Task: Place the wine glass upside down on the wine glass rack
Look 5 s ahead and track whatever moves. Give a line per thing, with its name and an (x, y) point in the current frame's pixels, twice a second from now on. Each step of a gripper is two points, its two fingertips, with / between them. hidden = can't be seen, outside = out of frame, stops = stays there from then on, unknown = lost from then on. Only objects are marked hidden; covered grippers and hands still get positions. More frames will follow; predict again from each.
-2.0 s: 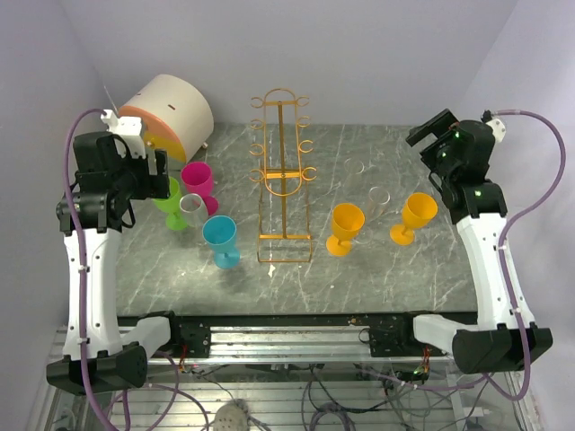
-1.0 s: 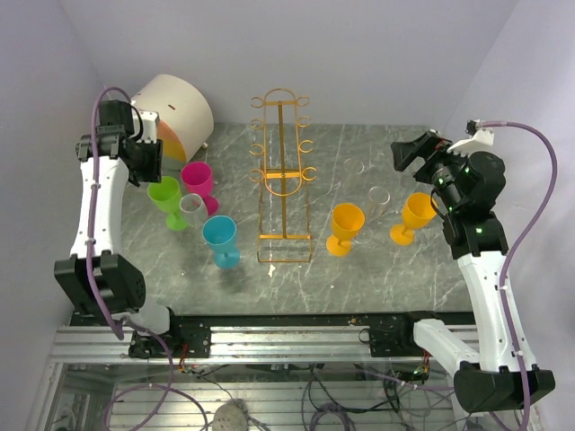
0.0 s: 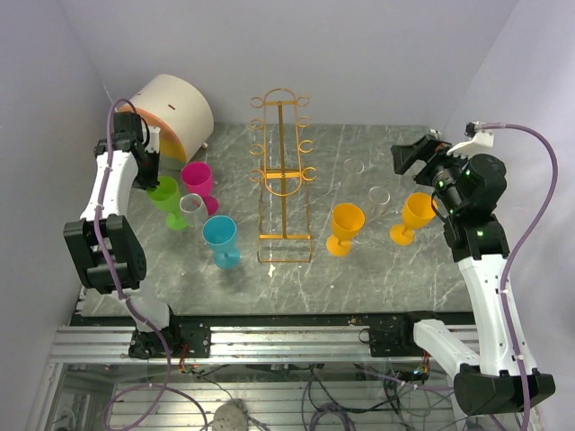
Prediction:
green plastic wine glass: (169, 201) (151, 165) (131, 128) (145, 102) (152, 97) (160, 101) (167, 105) (172, 110) stops
robot's left gripper: (148, 189)/(153, 190) (145, 183)/(145, 183) (96, 121)/(96, 121) (119, 107)/(119, 107) (122, 113)/(122, 113) (132, 116)/(132, 116) (134, 116)/(134, 116) (141, 121)/(141, 121) (142, 123)/(142, 123) (144, 125)/(144, 125) (145, 127)/(145, 127)
robot's right gripper: (394, 146)/(424, 153) (395, 147)/(426, 154) (399, 115)/(428, 118) (297, 105)/(304, 106) (250, 96)/(245, 109) (208, 85)/(201, 98) (194, 75)/(184, 83) (188, 81)/(178, 90) (186, 82)/(180, 86) (184, 81)/(179, 85) (181, 82)/(177, 85)

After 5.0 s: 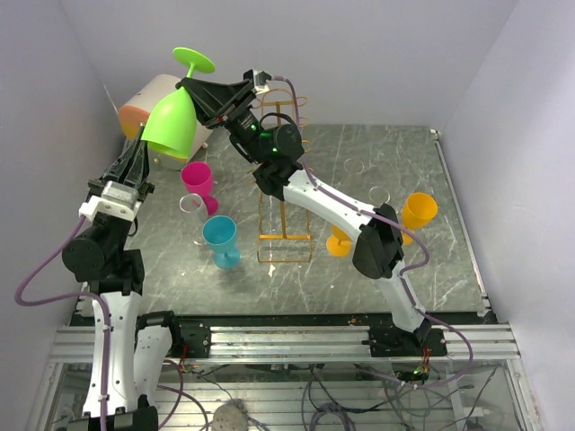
green plastic wine glass: (175, 110) (174, 111) (218, 90) (274, 62) (372, 66) (350, 107) (331, 115) (327, 116) (322, 118) (317, 120) (310, 123)
robot's left gripper: (145, 127)/(145, 127) (144, 128)/(144, 128) (133, 128)/(173, 147) (106, 147)/(151, 160) (105, 162)/(144, 166) (135, 164)/(164, 169) (149, 172)/(176, 177) (150, 175)/(176, 180) (150, 175)/(176, 180) (150, 176)/(176, 181) (161, 177)/(185, 181)
robot's right gripper: (181, 82)/(177, 85) (179, 82)/(179, 83) (181, 79)/(181, 79) (245, 39)/(246, 39) (384, 41)/(386, 41) (345, 85)/(346, 84) (322, 100)/(323, 98) (318, 99)/(319, 98) (314, 103)/(315, 101) (306, 107)/(306, 105) (300, 111)/(301, 109)

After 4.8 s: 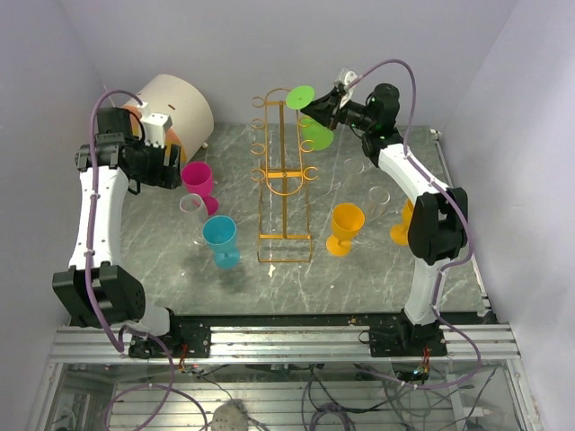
pink plastic wine glass: (200, 186) (200, 186) (200, 186) (200, 186) (199, 181) (193, 149) (168, 86) (191, 107) (194, 116) stops
robot's left gripper: (156, 177)/(181, 182) (168, 169)/(189, 172) (175, 163)/(190, 165) (179, 163)/(189, 164) (184, 172)/(189, 172) (179, 144)/(179, 144) (137, 77)/(137, 77) (162, 115)/(162, 115) (162, 129)/(162, 129) (163, 136)/(163, 136) (161, 134)/(167, 137)
robot's right gripper: (302, 108)/(302, 107) (297, 126)/(308, 107) (309, 121)/(327, 99) (354, 123)/(388, 115) (385, 127)/(418, 129) (389, 123)/(423, 125) (331, 83)/(324, 89) (246, 81)/(235, 96) (200, 92)/(199, 107) (203, 94)/(202, 97) (202, 91)/(202, 92)

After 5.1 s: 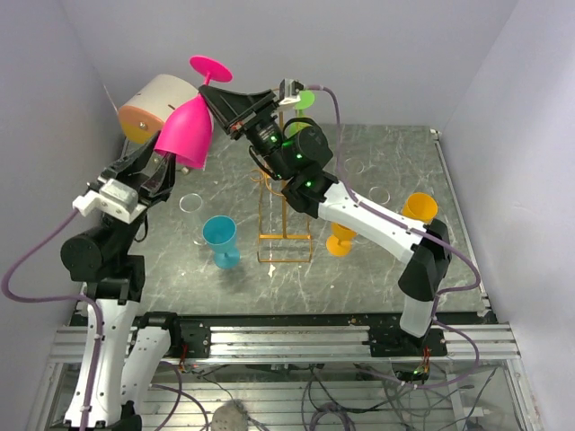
pink plastic wine glass: (190, 119) (208, 100) (313, 86) (347, 125) (331, 139) (323, 142) (310, 144) (297, 147) (302, 149) stops
robot's left gripper: (160, 130)/(176, 138) (157, 134)/(187, 157) (172, 143)/(194, 152) (154, 163)/(174, 165) (156, 176)/(174, 176) (161, 181)/(177, 182) (162, 183)/(179, 184) (172, 188)/(183, 189) (177, 193)/(186, 195) (180, 196)/(188, 197) (183, 203)/(184, 203)
robot's right gripper: (201, 90)/(201, 90) (226, 68)/(226, 69) (332, 55)/(334, 55) (358, 98)/(360, 98) (325, 121)/(327, 121) (314, 125)/(315, 124) (307, 131)/(308, 130) (304, 144)/(327, 122) (337, 157)/(367, 139) (385, 139)/(426, 132) (373, 158)/(410, 147)

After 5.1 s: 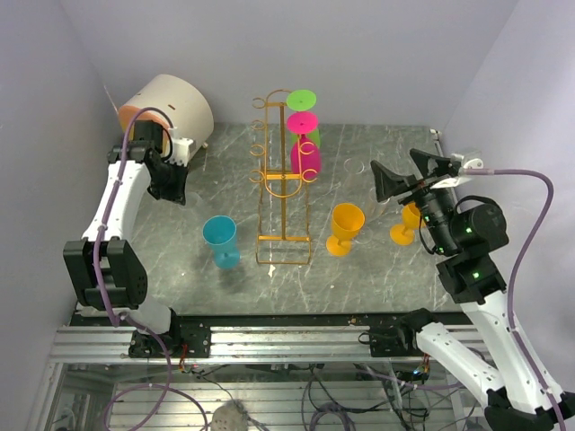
clear wine glass: (196, 215) (181, 173) (158, 126) (158, 116) (160, 118) (164, 120) (167, 118) (170, 114) (190, 92) (259, 106) (330, 130)
robot's left gripper: (184, 203)/(184, 203) (162, 159)/(162, 159) (132, 131)/(132, 131) (130, 132)/(130, 132) (135, 137)/(135, 137) (137, 136)/(137, 136) (139, 137)/(139, 137) (126, 137)/(161, 148) (110, 158)/(151, 171) (137, 154)/(166, 160) (160, 160)/(183, 166)
robot's right gripper: (374, 160)/(411, 148) (347, 125)/(373, 109) (246, 121)/(254, 130) (203, 97)/(203, 115) (171, 100)/(171, 111) (169, 95)/(169, 100) (167, 96)/(167, 97) (171, 91)/(171, 92) (194, 65)/(195, 65) (255, 75)/(256, 74) (378, 90)/(380, 90)

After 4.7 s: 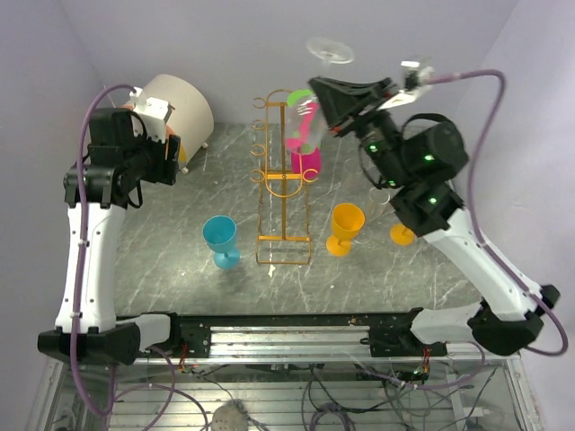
clear wine glass: (311, 106) (344, 148) (336, 164) (326, 170) (318, 174) (315, 176) (311, 176) stops
blue plastic wine glass: (222, 241) (222, 241) (222, 241) (222, 241) (222, 241) (222, 241) (221, 241) (219, 241) (213, 211) (194, 138) (203, 86)
robot's left gripper: (152, 161)/(177, 167) (162, 166)/(184, 172) (179, 183)/(197, 190) (192, 213)/(201, 217) (194, 220)/(205, 225) (198, 222)/(210, 228) (203, 224)/(213, 229) (206, 224)/(207, 225) (200, 200)/(200, 200) (171, 124)/(171, 124) (169, 79)/(169, 79)
robot's right gripper: (314, 77)/(316, 76) (362, 123)/(364, 123) (330, 145)/(331, 144) (315, 156)/(316, 155) (308, 158)/(308, 157) (306, 159)/(307, 158) (305, 164)/(311, 154) (306, 172)/(325, 145) (330, 176)/(358, 151) (334, 105)/(354, 86) (267, 91)/(254, 105)

